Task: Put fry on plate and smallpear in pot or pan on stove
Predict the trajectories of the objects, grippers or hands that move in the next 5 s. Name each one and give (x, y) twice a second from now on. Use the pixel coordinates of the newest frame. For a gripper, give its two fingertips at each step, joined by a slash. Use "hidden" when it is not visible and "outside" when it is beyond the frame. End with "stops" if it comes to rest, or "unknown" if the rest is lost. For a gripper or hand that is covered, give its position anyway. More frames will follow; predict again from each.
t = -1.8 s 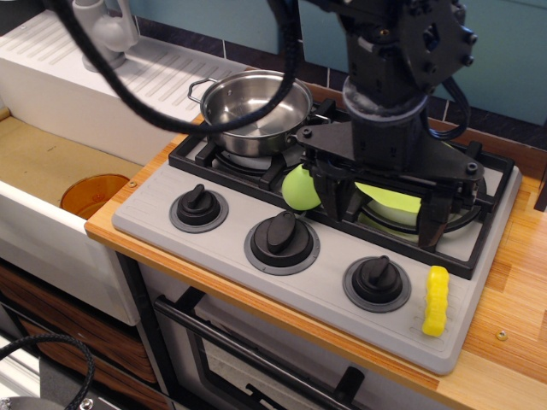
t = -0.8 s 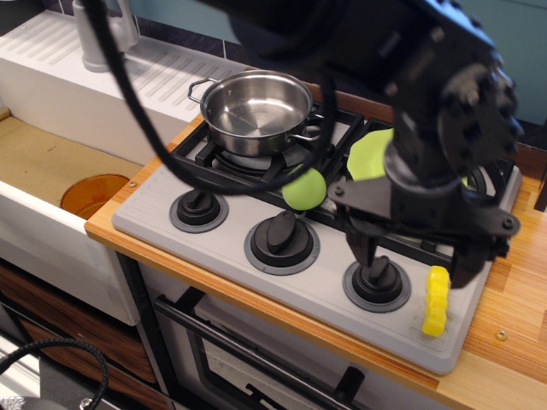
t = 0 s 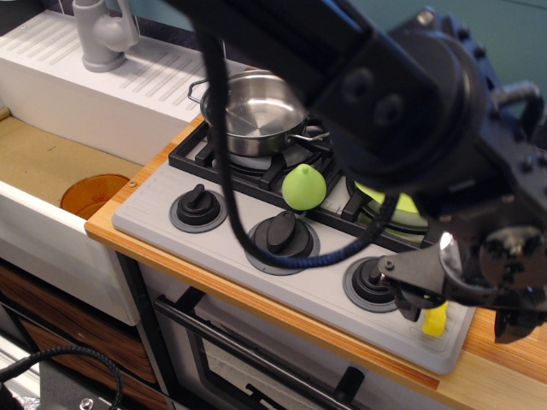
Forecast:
yellow crinkle fry: (436, 301) (442, 303) (448, 305) (449, 268) (449, 230) (444, 186) (429, 155) (417, 156) (439, 170) stops
black robot gripper: (411, 320)/(503, 343) (419, 322)/(497, 343) (434, 327)/(466, 337) (432, 291)/(466, 299) (431, 255)/(467, 261) (426, 210)/(460, 215) (413, 177)/(442, 181) (391, 170)/(423, 175) (369, 164)/(426, 172) (353, 145)/(420, 156) (338, 126)/(413, 140)

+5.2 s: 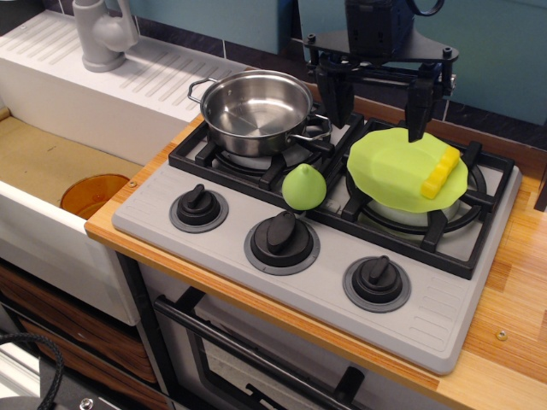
small green pear: (303, 188) (303, 188) (303, 188) (303, 188) (303, 188) (303, 188) (301, 159) (297, 123) (294, 87) (283, 65) (273, 79)
black robot gripper: (338, 127)/(415, 141) (314, 124)/(390, 143) (288, 146)/(367, 167) (282, 159)/(356, 179) (276, 173)/(346, 192) (270, 186)/(335, 204) (267, 163)/(329, 180) (265, 131)/(324, 146) (262, 99)/(319, 113) (255, 78)/(302, 91) (250, 91)/(291, 105)

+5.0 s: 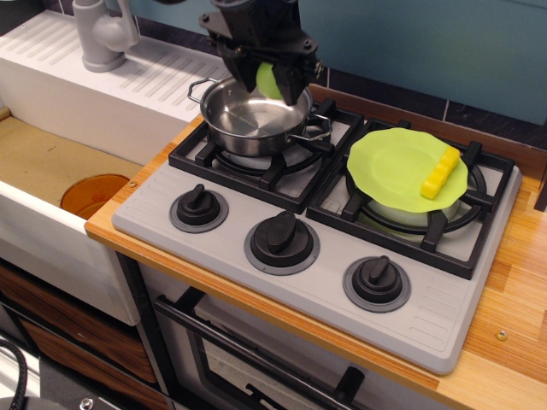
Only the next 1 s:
small green pear: (273, 79) (279, 107) (288, 111)
black robot gripper: (250, 91)/(291, 105) (240, 95)/(291, 111) (233, 101)/(291, 116)

